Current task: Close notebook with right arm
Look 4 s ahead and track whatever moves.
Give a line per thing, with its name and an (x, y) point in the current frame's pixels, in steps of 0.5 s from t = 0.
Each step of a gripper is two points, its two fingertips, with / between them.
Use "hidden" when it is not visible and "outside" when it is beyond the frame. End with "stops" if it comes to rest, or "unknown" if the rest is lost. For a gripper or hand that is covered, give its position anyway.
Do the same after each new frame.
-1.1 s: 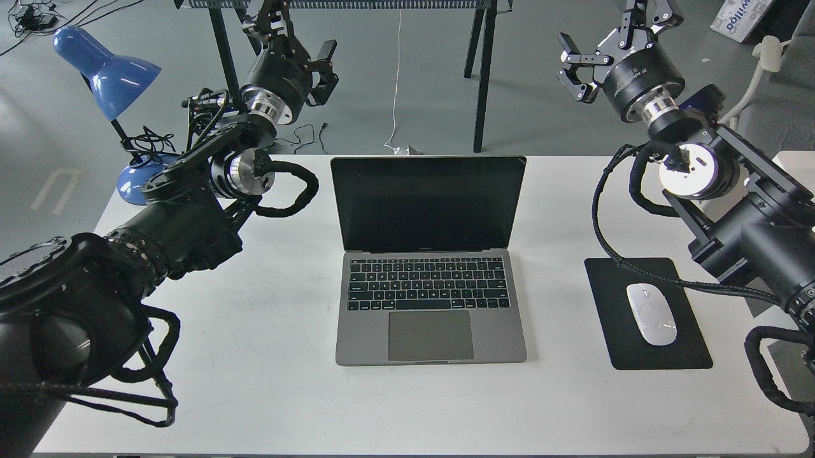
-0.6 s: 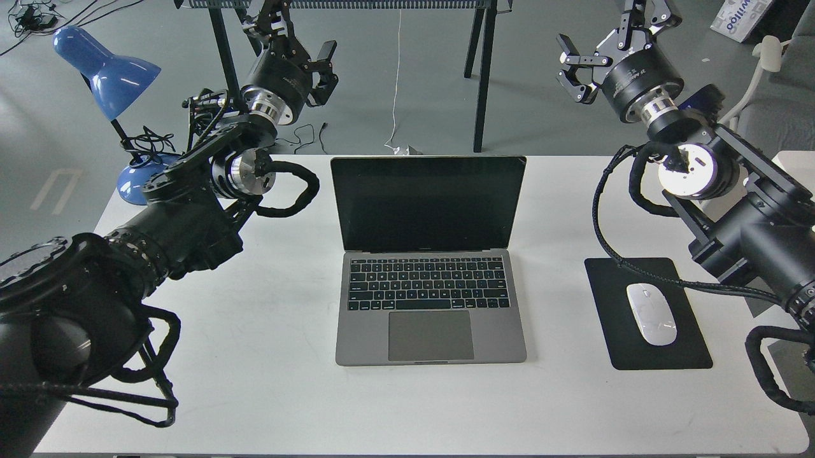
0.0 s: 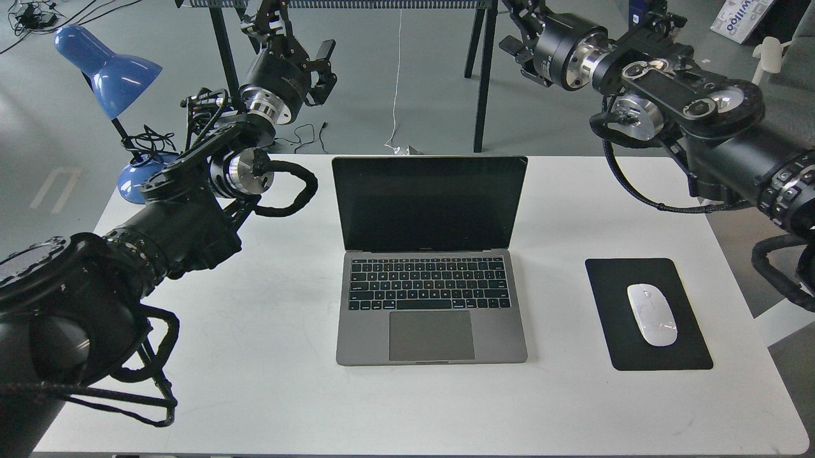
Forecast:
grey laptop: (429, 261) (429, 261) (429, 262) (429, 277) (430, 299) (430, 307) stops
robot's right gripper: outside/(505, 36) (460, 74)/(491, 105) (448, 105)/(478, 136) (425, 142)/(455, 172) (427, 199)/(458, 227) (431, 275)/(463, 301) (447, 311)/(479, 335) (445, 207)/(467, 241) outside/(582, 41)

